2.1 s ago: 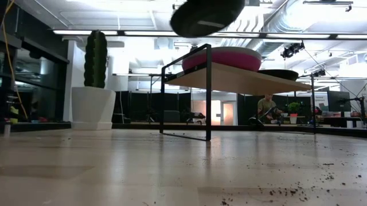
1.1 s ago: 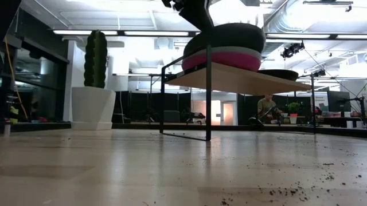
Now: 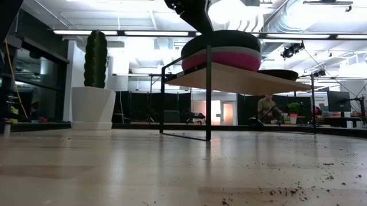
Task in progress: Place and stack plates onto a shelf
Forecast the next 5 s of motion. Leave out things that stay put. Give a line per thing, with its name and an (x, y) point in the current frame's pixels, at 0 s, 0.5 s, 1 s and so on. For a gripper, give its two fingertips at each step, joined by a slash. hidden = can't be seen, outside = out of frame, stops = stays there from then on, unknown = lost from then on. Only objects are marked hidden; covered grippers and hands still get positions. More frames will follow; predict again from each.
large dark green plate: (221, 46) (221, 57) stops
robot's left gripper: (211, 36)/(211, 36) (209, 29)/(208, 28) outside outside outside stops

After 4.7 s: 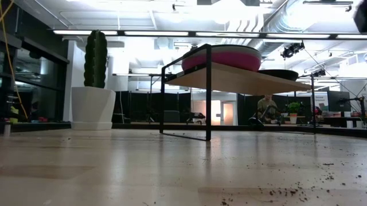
small dark plate: hidden hidden hidden hidden hidden hidden (360, 46) hidden hidden (278, 67) (277, 69)
robot's right gripper: outside outside outside outside outside outside outside (256, 3)/(256, 3) (303, 30)/(303, 30) (297, 57)/(297, 57) (294, 67)/(294, 67)

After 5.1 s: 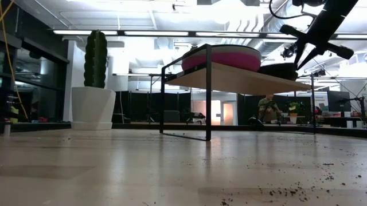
robot's right gripper: (293, 68)/(294, 68) (287, 59)/(299, 65) (275, 43)/(281, 48) outside outside outside outside outside outside stops

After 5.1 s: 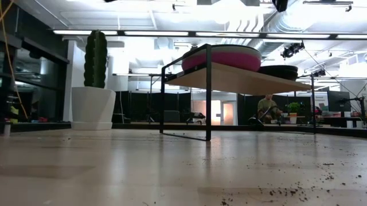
salmon pink plate: hidden (211, 12) (221, 41) (221, 52) stops
robot's left gripper: outside (187, 25)/(187, 25) (191, 50)/(192, 50) (191, 53)/(192, 52) (190, 44)/(197, 37) outside outside outside outside outside outside

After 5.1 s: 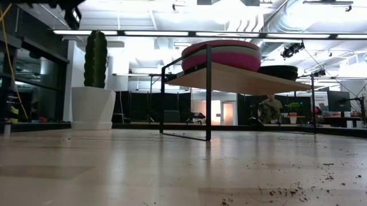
robot's left gripper: outside (89, 11)/(89, 11) (88, 18)/(88, 18) (89, 32)/(89, 32) (85, 36)/(85, 36) (85, 37)/(85, 37) stops
robot's right gripper: outside outside outside outside outside outside outside outside (291, 7)/(291, 7) (294, 23)/(294, 23) (292, 36)/(292, 36)

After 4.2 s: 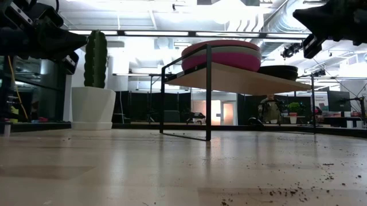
robot's right gripper: (294, 13)/(294, 13) (294, 25)/(294, 25) (292, 41)/(292, 41) (292, 50)/(292, 50) stops

